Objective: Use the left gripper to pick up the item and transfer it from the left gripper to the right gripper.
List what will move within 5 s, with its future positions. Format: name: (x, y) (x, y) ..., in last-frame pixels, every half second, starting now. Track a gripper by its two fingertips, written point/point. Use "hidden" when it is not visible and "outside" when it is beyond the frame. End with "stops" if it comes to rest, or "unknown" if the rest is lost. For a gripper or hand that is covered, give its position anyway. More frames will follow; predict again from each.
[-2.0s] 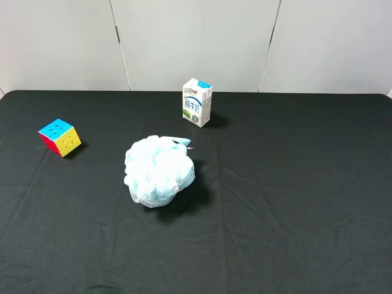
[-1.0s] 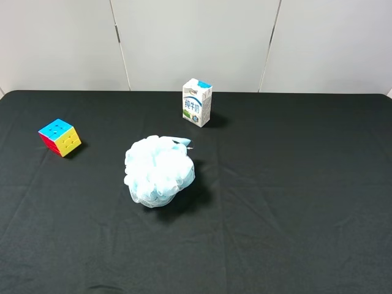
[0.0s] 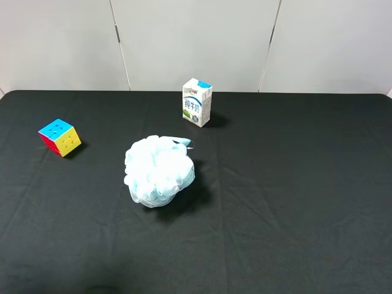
Rubik's cube: (60, 138) (60, 138) (60, 138) (60, 138) (60, 138) (60, 138) (60, 138) (61, 138) (62, 138) (53, 108) (55, 83)
left gripper: outside outside (21, 103)/(0, 95) (49, 124)/(7, 114) (69, 142)/(29, 130) (79, 151)/(43, 141) (78, 155)/(45, 143) (74, 153)/(50, 142) (72, 151)/(54, 138) (67, 123)/(46, 113) (75, 99)/(51, 96)

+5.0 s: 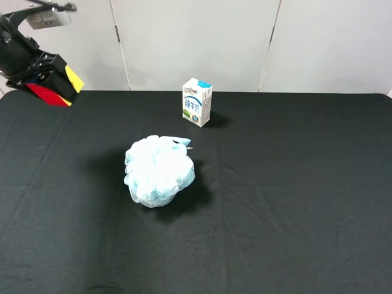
Rubik's cube: (55, 83) (72, 76) (89, 60) (108, 78) (183, 108) (221, 118) (230, 115) (232, 112) (232, 112) (231, 112) (230, 116)
left gripper: (75, 99)/(51, 96) (94, 90)/(71, 96) (112, 68)/(92, 82) (129, 84)/(111, 101) (205, 123)/(178, 130) (246, 133)/(215, 140) (257, 128)/(226, 136) (258, 126)/(227, 134) (258, 126)/(227, 134) (258, 126)/(227, 134) (256, 129)/(225, 137)
right gripper: outside outside outside outside outside outside (372, 160)/(391, 98) (297, 134)/(337, 74) (240, 147)/(273, 81) (208, 152)/(240, 89) (211, 144)/(236, 97)

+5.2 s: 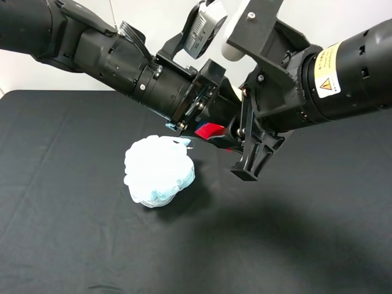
left gripper: (255, 130)/(225, 138) (259, 126)/(221, 137) (259, 112)/(214, 134) (248, 103)/(205, 126) (202, 88)/(170, 106) (105, 69)/(79, 82) (18, 57)/(0, 72) outside outside outside outside

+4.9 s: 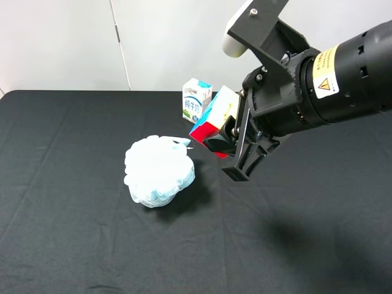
Rubik's cube: (224, 123) (224, 123) (227, 126) (246, 123) (270, 122) (269, 127) (269, 127) (269, 143) (280, 147) (292, 145) (288, 152)
right gripper: (206, 145)/(232, 104) (207, 145)/(232, 104) (210, 147)/(236, 109) (229, 137)/(255, 111) (254, 133)/(279, 113) (253, 138)/(278, 118) (253, 138)/(278, 118) (252, 152)/(280, 135) (264, 155)/(291, 140) (277, 152)/(303, 138) (276, 153)/(310, 137)

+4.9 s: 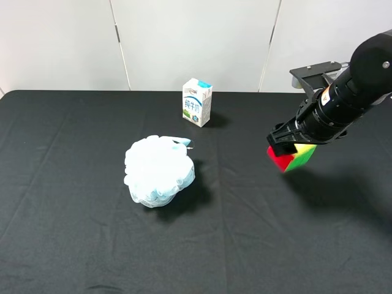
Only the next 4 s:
Rubik's cube: (292, 149) (272, 165) stops
right gripper: (276, 153)/(309, 138) (273, 154)/(314, 135) (274, 154)/(317, 134) (301, 130)/(345, 112) outside outside outside outside outside

